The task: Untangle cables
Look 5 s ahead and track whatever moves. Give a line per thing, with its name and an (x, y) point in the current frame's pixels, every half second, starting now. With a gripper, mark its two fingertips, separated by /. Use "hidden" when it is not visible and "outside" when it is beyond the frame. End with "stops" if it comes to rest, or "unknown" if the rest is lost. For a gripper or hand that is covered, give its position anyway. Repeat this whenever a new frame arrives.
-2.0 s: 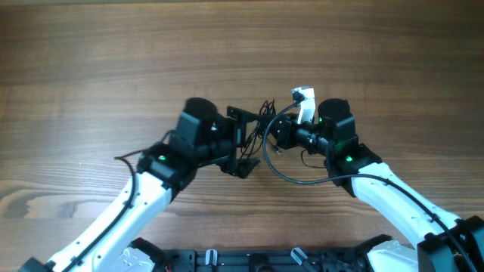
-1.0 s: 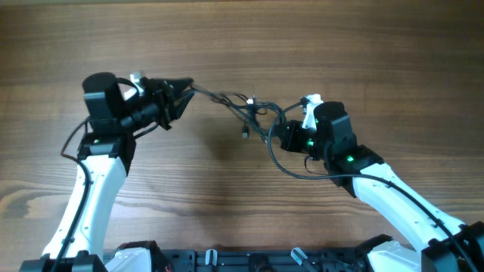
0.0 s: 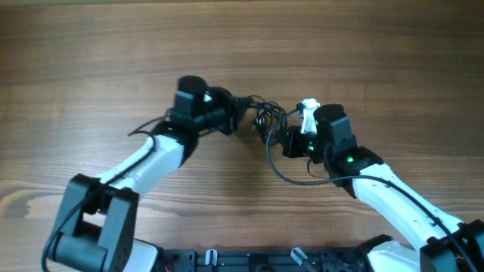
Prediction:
short black cable: (268, 121) (265, 110) (256, 112) (260, 104) (261, 102) (250, 115) (244, 122) (246, 121) (251, 139) (262, 140) (270, 140)
thin black cable: (265, 118) (240, 121) (244, 121) (236, 117) (232, 114) (230, 124) (230, 131) (232, 132) (244, 148) (249, 146) (251, 141)
long black USB cable: (266, 119) (257, 107) (253, 109) (250, 101) (250, 99) (245, 113) (241, 121) (242, 122) (251, 144) (261, 145) (268, 144)
robot's left gripper: (251, 100)/(251, 100) (195, 104)/(192, 85) (240, 150)/(246, 115) (205, 108)/(205, 108) (191, 80)/(191, 80) (198, 103)/(198, 81) (232, 130)/(232, 130) (188, 124)/(199, 102) (197, 122)/(213, 108) (265, 142)/(287, 121) (287, 135)/(316, 127)
robot's right gripper: (277, 134)/(277, 134) (273, 116)/(274, 116) (261, 118)/(261, 117) (278, 105)/(278, 105) (257, 125)/(258, 125) (257, 114)/(257, 114) (252, 128)/(252, 128) (259, 115)/(259, 114) (277, 128)/(299, 133) (353, 107)/(377, 132) (362, 120)/(389, 146)

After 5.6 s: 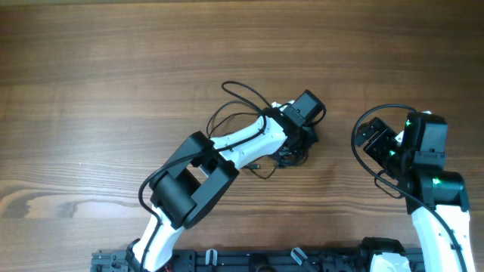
short black cable: (280, 140) (223, 74) (215, 81) (223, 103) (235, 108) (227, 114) (257, 123) (265, 125) (265, 125) (270, 125) (276, 125)
thin black cable: (253, 136) (222, 86) (212, 94) (209, 111) (212, 108) (217, 117) (244, 133) (251, 136) (251, 136) (250, 140) (250, 145)
long black USB cable: (276, 144) (221, 74) (214, 74) (215, 88) (210, 96) (221, 105) (259, 125) (268, 130) (268, 130) (268, 132) (268, 134)
robot's left gripper: (304, 144)/(308, 143) (226, 29)/(226, 29) (227, 50)/(227, 50) (195, 42)/(195, 42) (171, 55)/(171, 55) (228, 63)/(229, 61) (195, 63)/(197, 59) (157, 101)/(184, 68) (145, 104)/(173, 70) (151, 106)/(183, 76) (257, 133)/(283, 119)
robot's right gripper: (360, 128)/(388, 153) (306, 115)/(327, 120) (224, 115)/(239, 89) (249, 150)/(249, 149) (319, 121)/(339, 136) (235, 122)/(246, 102) (289, 131)/(318, 140) (255, 93)/(267, 95) (225, 104)/(236, 112) (234, 96)/(234, 96) (257, 104)/(257, 104)

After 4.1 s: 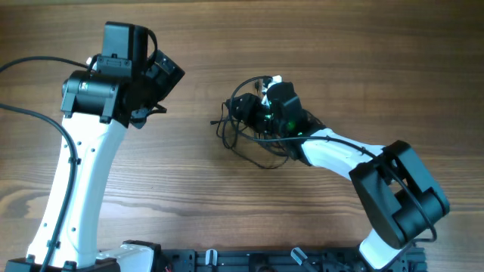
short black cable: (265, 125) (271, 125) (291, 119) (356, 93) (367, 105) (348, 130) (348, 130) (337, 129) (320, 128) (318, 128) (327, 127)
thin black cable: (251, 136) (250, 141) (252, 145) (256, 140) (229, 139) (208, 147) (208, 150) (208, 151) (208, 153) (208, 153) (217, 151)
long black USB cable: (268, 130) (268, 132) (273, 133) (289, 125) (276, 128) (261, 134) (261, 134) (259, 137) (254, 140) (251, 141) (259, 140)
robot's left gripper: (145, 105)/(173, 72) (171, 101)/(204, 79) (257, 144)/(282, 135) (228, 155)/(250, 148) (170, 161)/(183, 145) (202, 129)/(231, 110) (236, 130)/(249, 129) (236, 149)/(238, 148) (208, 124)/(240, 107) (231, 106)/(253, 128) (265, 119)/(270, 142)
robot's right gripper: (227, 103)/(237, 111) (247, 95)/(247, 95) (270, 95)/(270, 95) (473, 18)/(474, 19) (435, 73)/(436, 74) (381, 90)/(405, 115) (372, 88)/(398, 111) (299, 109)/(314, 119) (293, 102)/(293, 102) (292, 101)/(292, 101) (313, 98)/(313, 98)

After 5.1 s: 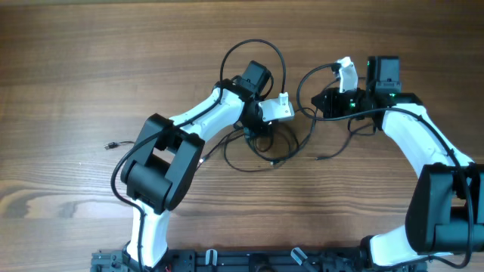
short black cable: (329, 127) (405, 147) (451, 98) (472, 65) (469, 70) stops
thin black cable: (219, 151) (193, 147) (202, 150) (213, 151) (222, 152) (226, 153) (227, 153) (227, 153) (227, 153) (199, 129) (170, 106)
long black USB cable: (261, 140) (208, 121) (219, 122) (231, 123) (242, 125) (240, 122) (239, 121) (239, 121) (240, 121) (245, 99) (250, 77)
robot's left gripper: (266, 121)/(269, 136) (190, 109)/(190, 109) (185, 117)/(185, 117) (215, 116)/(216, 116) (223, 118)/(223, 118) (192, 100)/(225, 97) (158, 99)/(186, 77) (186, 83)/(216, 73) (223, 91)/(232, 94) (104, 60)/(105, 60) (99, 86)/(99, 86)
robot's right gripper: (313, 100)/(313, 100) (479, 113)/(479, 113) outside outside outside (311, 68)/(339, 75) (256, 88)/(270, 86) (258, 91)/(258, 91) (259, 96)/(259, 96) (385, 55)/(386, 56) outside

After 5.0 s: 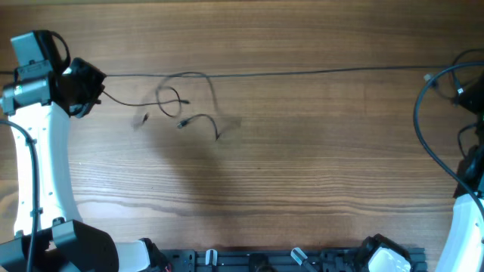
thin black cable: (170, 106) (189, 126) (193, 130) (193, 130) (269, 109) (348, 117) (317, 125) (314, 130) (321, 121) (343, 94) (365, 67)
long black USB cable: (250, 77) (243, 114) (242, 121) (242, 121) (216, 108) (202, 115) (207, 117) (200, 119) stops
robot's left gripper: (99, 86)/(99, 86) (163, 69)/(163, 69) (164, 69)/(164, 69) (163, 71)/(163, 71) (117, 105)/(117, 105) (81, 116)/(81, 116) (104, 109)/(104, 108) (103, 108)/(105, 106) stops
robot's right gripper: outside (376, 81)/(399, 91) (228, 117)/(245, 109) (213, 128)/(221, 126) (357, 27)/(357, 27) (417, 85)/(417, 86) (284, 103)/(315, 110) (285, 112)/(319, 105) (292, 123)/(318, 103) (293, 128)/(317, 105) (328, 95)/(328, 94)

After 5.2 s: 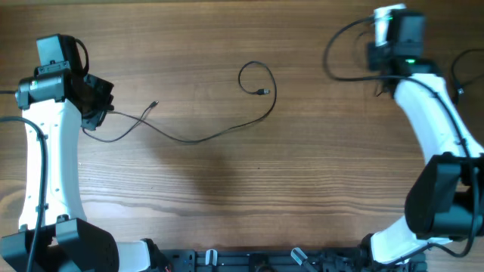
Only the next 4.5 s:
thin black cable: (374, 57) (408, 51) (405, 56) stops
long black USB cable: (197, 119) (197, 119) (201, 118) (209, 115) (218, 110) (261, 119) (267, 124) (266, 128) (265, 132) (337, 132)
robot's left gripper: (103, 109)/(105, 104) (143, 101)/(147, 97) (155, 105)/(182, 76) (108, 160)/(110, 132) (143, 120)/(142, 118) (248, 127)/(250, 127) (192, 105)/(203, 91) (160, 128)/(167, 101) (159, 130)/(167, 103) (157, 132)/(166, 104)
robot's right gripper: (392, 43)/(393, 43) (419, 42)/(420, 42) (370, 19)/(396, 33) (269, 86)/(298, 91) (264, 88)/(293, 94) (277, 85)/(309, 91) (260, 95)/(289, 87) (239, 124)/(262, 104) (256, 136)/(264, 125) (315, 114)/(315, 114)

